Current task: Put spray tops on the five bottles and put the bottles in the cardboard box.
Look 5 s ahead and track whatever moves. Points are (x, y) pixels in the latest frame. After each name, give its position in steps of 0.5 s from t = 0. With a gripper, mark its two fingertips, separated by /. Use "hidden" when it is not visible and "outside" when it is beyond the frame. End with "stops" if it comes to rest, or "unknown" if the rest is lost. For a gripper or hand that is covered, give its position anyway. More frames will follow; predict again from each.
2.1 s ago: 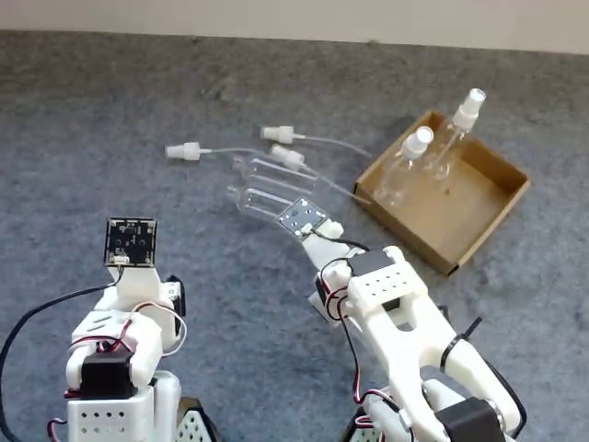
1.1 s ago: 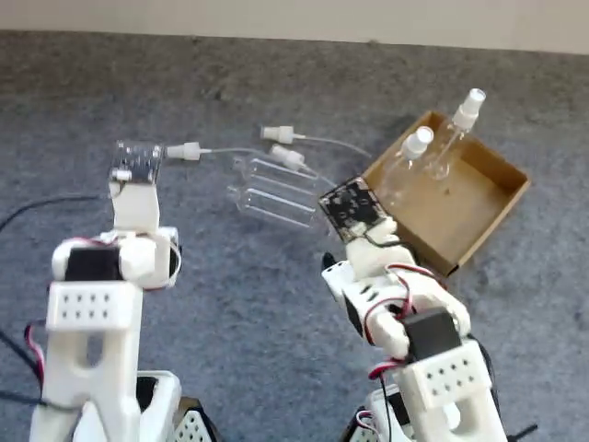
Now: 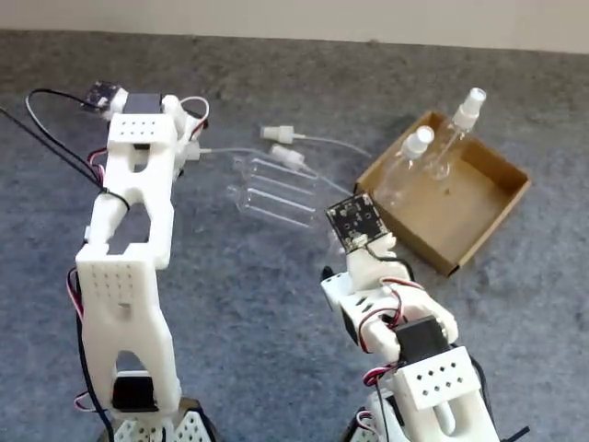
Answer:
clear plastic bottle: (347, 247) (347, 247) (347, 247) (346, 241) (345, 233) (347, 231) (347, 236) (348, 240) (347, 239) (345, 234) (343, 230)
white spray top with tube: (208, 152) (207, 156) (203, 151) (193, 129) (206, 121) (247, 130) (275, 134) (303, 158) (295, 176) (302, 102) (308, 101)
clear plastic bottle: (277, 177) (277, 179) (276, 186) (274, 191) (274, 191) (274, 191) (274, 191) (274, 191) hidden (274, 191) (274, 191)
clear plastic bottle: (273, 206) (272, 208) (269, 214) (267, 220) stops
left gripper: (175, 168)/(190, 144) (177, 167)/(186, 148) (173, 152)/(180, 136) (162, 117)/(172, 103) (173, 92)/(190, 80) (214, 82)/(241, 74) (252, 90)/(292, 88) (275, 103)/(329, 111) (267, 125)/(325, 134) (269, 68)/(327, 65) (276, 69)/(331, 65)
right gripper: (325, 267)/(365, 242) (325, 267)/(365, 242) (325, 267)/(365, 242) (322, 255)/(363, 231) (319, 237)/(362, 216) (318, 231)/(364, 209) (317, 234)/(363, 213) (318, 236)/(365, 215) (317, 234)/(364, 214) (313, 227)/(361, 209) (312, 224)/(360, 206)

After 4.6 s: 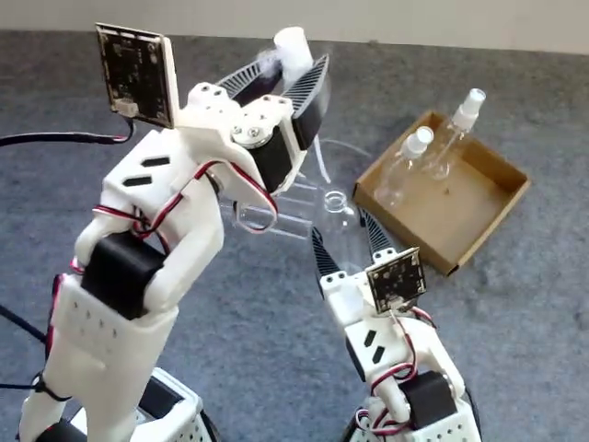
clear plastic bottle: (344, 233) (342, 230) (342, 229) (344, 230) (345, 232) (366, 224) (404, 216) (375, 213) (332, 218) (316, 227) (318, 234)
white spray top with tube: (303, 92) (309, 102) (316, 121) (324, 152) (333, 183) (359, 189) (402, 178) (376, 173) (331, 180) (311, 192) (316, 206)
left gripper: (270, 61)/(328, 55) (277, 71)/(332, 66) (284, 91)/(337, 91) (293, 128)/(345, 136) (301, 165)/(352, 181) (287, 190)/(338, 208) (270, 225)/(318, 239) (282, 252)/(323, 271) (289, 252)/(333, 272) (285, 243)/(339, 260) (287, 243)/(346, 262)
right gripper: (313, 227)/(361, 208) (312, 223)/(360, 206) (312, 221)/(359, 204) (314, 221)/(361, 201) (317, 221)/(362, 199) (338, 213)/(386, 195) (376, 199)/(428, 189) (347, 197)/(401, 182) (305, 209)/(357, 186) (288, 225)/(335, 196) (290, 237)/(339, 204)

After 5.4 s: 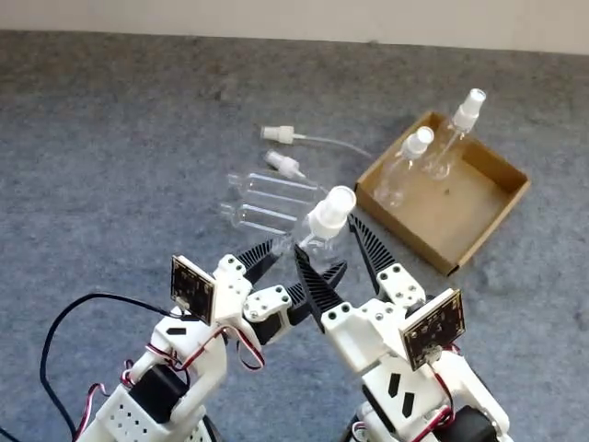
clear plastic bottle: (321, 240) (336, 235) (374, 219) (442, 193) (476, 192) (497, 190) (497, 185) (496, 184) (495, 183) (496, 179) (496, 176)
white spray top with tube: (325, 221) (351, 239) (391, 237) (446, 207) (479, 193) (505, 186) (507, 174) (506, 171) (505, 170) (508, 163) (508, 159)
left gripper: (287, 241)/(346, 262) (265, 230)/(320, 241) (252, 224)/(303, 229) (249, 225)/(296, 230) (239, 220)/(267, 225) (239, 217)/(259, 217) stops
right gripper: (295, 244)/(349, 214) (316, 246)/(372, 219) (355, 229)/(413, 213) (417, 192)/(471, 193) (452, 186)/(500, 192) (482, 180)/(522, 191) (484, 167)/(523, 179) (483, 164)/(522, 176) (482, 164)/(521, 176) (483, 160)/(522, 172) (482, 159)/(524, 169)

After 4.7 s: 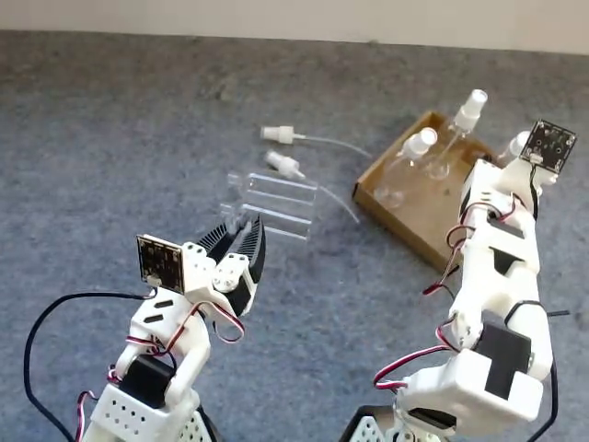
left gripper: (239, 217)/(259, 217) (239, 217)/(259, 217) (239, 217)/(259, 217) (239, 217)/(259, 217) (239, 217)/(258, 217) (217, 214)/(236, 211) (162, 220)/(179, 213) (114, 243)/(127, 235) (113, 243)/(125, 234) (112, 243)/(124, 234) (116, 242)/(129, 235)
right gripper: (484, 158)/(523, 169) (481, 159)/(526, 169) (479, 165)/(526, 175) (476, 171)/(527, 180) (483, 174)/(536, 186) (465, 185)/(519, 194) (385, 198)/(431, 195) (287, 214)/(315, 196) (277, 177)/(304, 163) (275, 145)/(299, 135) (295, 139)/(319, 130)

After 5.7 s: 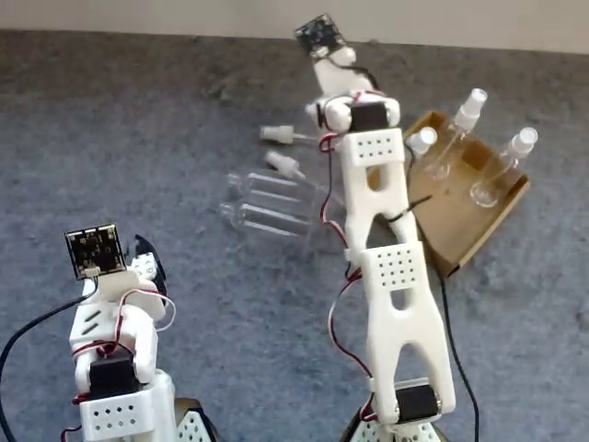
white spray top with tube: (305, 139) (305, 139) (298, 154) (295, 163) (282, 180) (266, 194) (260, 199) (260, 200) (260, 200) hidden hidden
white spray top with tube: (305, 180) (305, 180) (303, 180) (301, 182) (292, 198) (277, 214) (270, 219) (269, 219) (269, 219) hidden hidden
clear plastic bottle: (274, 191) (274, 191) (274, 191) (273, 192) (266, 209) (258, 227) (257, 233) stops
clear plastic bottle: (267, 220) (267, 220) (267, 220) (267, 221) (260, 240) (249, 269) (237, 298) stops
right gripper: (324, 131)/(345, 122) (320, 146)/(339, 138) (314, 157)/(331, 149) (307, 166)/(325, 157) (295, 180)/(313, 171) (280, 192)/(297, 182) (272, 182)/(289, 172) (265, 160)/(287, 147) (253, 172)/(283, 151) (249, 216)/(274, 184) (249, 251)/(267, 213)

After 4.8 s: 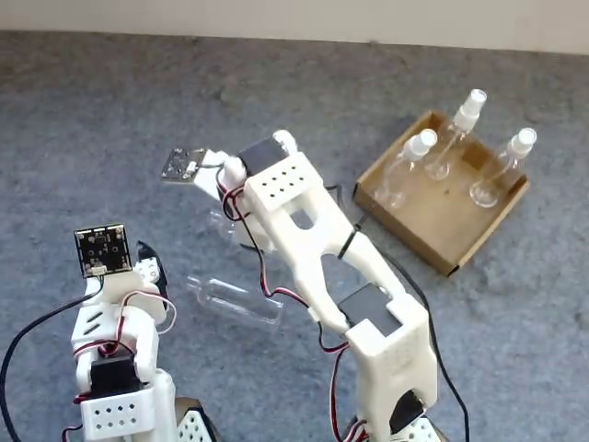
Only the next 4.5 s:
clear plastic bottle: (257, 233) (257, 233) (257, 233) (257, 233) (269, 217) (300, 175) (330, 134) (351, 138) (365, 173) (379, 207)
left gripper: (124, 246)/(139, 241) (124, 246)/(139, 241) (124, 246)/(139, 241) (124, 246)/(139, 241) (126, 247)/(141, 243) (129, 250)/(144, 246) (132, 252)/(148, 250) (141, 252)/(158, 250) (153, 251)/(172, 249) (166, 249)/(186, 247)
right gripper: (248, 245)/(267, 208) (250, 260)/(268, 219) (249, 256)/(266, 219) (248, 253)/(264, 218) (258, 235)/(279, 204) (288, 197)/(320, 169) (317, 159)/(361, 134) (334, 161)/(383, 139) (343, 189)/(394, 172) (352, 217)/(404, 205)

